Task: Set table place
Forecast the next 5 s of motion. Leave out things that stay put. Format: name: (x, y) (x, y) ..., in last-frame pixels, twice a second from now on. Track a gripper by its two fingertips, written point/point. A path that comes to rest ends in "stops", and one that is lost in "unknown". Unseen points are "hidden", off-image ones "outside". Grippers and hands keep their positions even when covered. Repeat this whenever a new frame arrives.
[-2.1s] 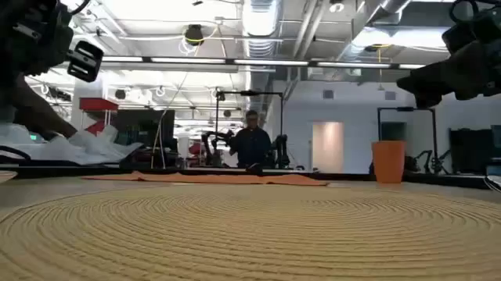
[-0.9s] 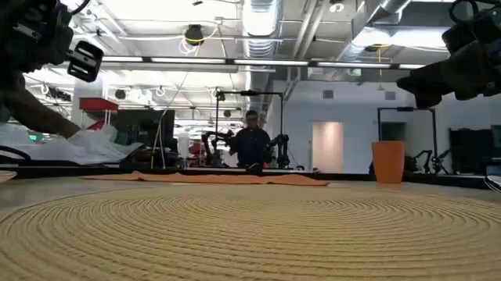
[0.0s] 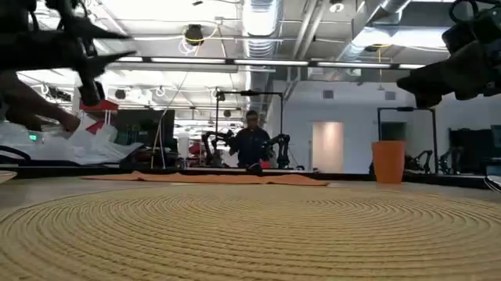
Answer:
orange cloth napkin: (205, 179) (205, 179) (205, 179) (205, 179) (205, 179) (205, 179) (205, 179) (205, 179) (205, 179) (202, 178) (187, 175)
left gripper: (137, 52)/(132, 37) (142, 80)/(142, 69) outside (141, 29)/(145, 27) (126, 88)/(132, 85) (115, 138)/(126, 135) (102, 164)/(118, 160) (89, 172)/(107, 167) (79, 179)/(97, 174) (84, 178)/(89, 177) (87, 150)/(90, 149)
right gripper: (396, 84)/(398, 80) (390, 83)/(391, 80) (430, 19)/(436, 20) outside outside (408, 22)/(420, 23) (403, 29)/(417, 30) stops

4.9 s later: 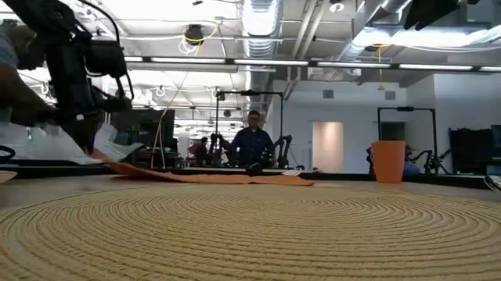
orange cloth napkin: (192, 176) (166, 172) (176, 171) (189, 169) (202, 167) (213, 165) (219, 166) (226, 171) (230, 173) stops
left gripper: (88, 155)/(91, 154) (85, 130)/(88, 129) (128, 123)/(131, 122) (171, 120)/(174, 119) (211, 117)/(214, 116) (232, 115)/(234, 113) (237, 115)/(241, 113) (254, 135)/(257, 133) (262, 155)/(269, 150) (252, 147)/(268, 141) (211, 137)/(222, 134)

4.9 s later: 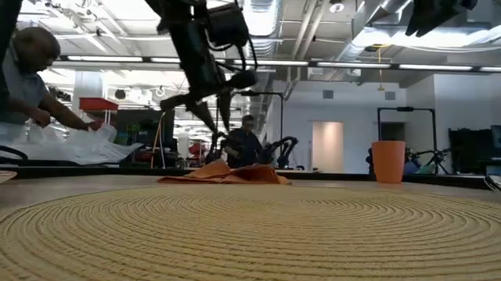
orange cloth napkin: (229, 175) (229, 175) (229, 175) (229, 175) (229, 175) (229, 175) (230, 175) (232, 173) (235, 171) (241, 170) (248, 169)
left gripper: (216, 133)/(228, 130) (190, 153)/(200, 151) (189, 162)/(198, 160) (190, 170)/(198, 167) (193, 173)/(200, 170) (196, 173)/(201, 171) (199, 173)/(202, 171) (219, 159)/(222, 157) (242, 145)/(245, 143) (257, 143)/(260, 140) (272, 140)/(275, 138)

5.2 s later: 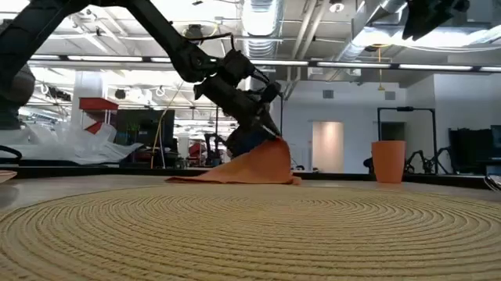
orange cloth napkin: (250, 169) (246, 173) (241, 176) (241, 176) (241, 176) (241, 176) (242, 176) (223, 159) (200, 137) (177, 116) (178, 127)
left gripper: (278, 139)/(281, 137) (249, 149)/(258, 144) (221, 158)/(235, 151) (191, 160)/(208, 158) (189, 172)/(205, 170) (191, 175)/(208, 175) (203, 177)/(209, 177) (201, 144)/(205, 144) (195, 103)/(199, 102) (189, 62)/(193, 60) (159, 94)/(163, 93)
right gripper: (403, 39)/(413, 41) (403, 41)/(413, 43) (402, 43)/(412, 44) (398, 46)/(408, 48) (391, 52)/(402, 53) stops

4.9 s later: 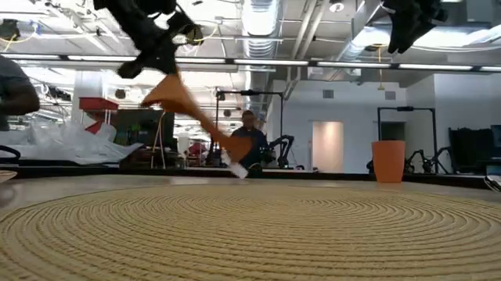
orange cloth napkin: (196, 116) (106, 173) (147, 156) (168, 165) (186, 170) (201, 171) (216, 174) (231, 176) (238, 176) (233, 176) (184, 177)
left gripper: (173, 76)/(176, 75) (105, 165)/(109, 164) (153, 126)/(157, 125) (178, 145)/(182, 144) (199, 157)/(203, 155) (214, 161)/(220, 159) (226, 164)/(235, 161) (238, 167)/(250, 164) (228, 162)/(241, 160) (214, 170)/(222, 168) (154, 175)/(158, 175)

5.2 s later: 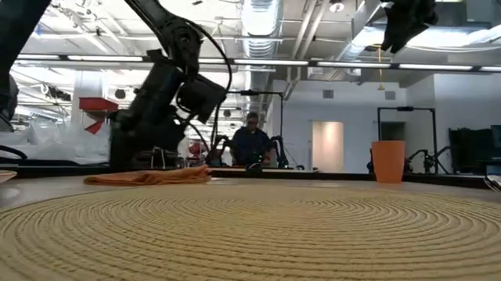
orange cloth napkin: (153, 177) (152, 178) (152, 178) (132, 180) (77, 182) (50, 180) (27, 179) (27, 179) (27, 179) (31, 179) (35, 179)
left gripper: (115, 173)/(120, 173) (126, 151)/(130, 149) (157, 166)/(160, 165) (124, 181)/(128, 180) (63, 184)/(68, 183) (30, 176)/(33, 174) (0, 165)/(0, 164) (48, 155)/(54, 153) (0, 173)/(0, 172) stops

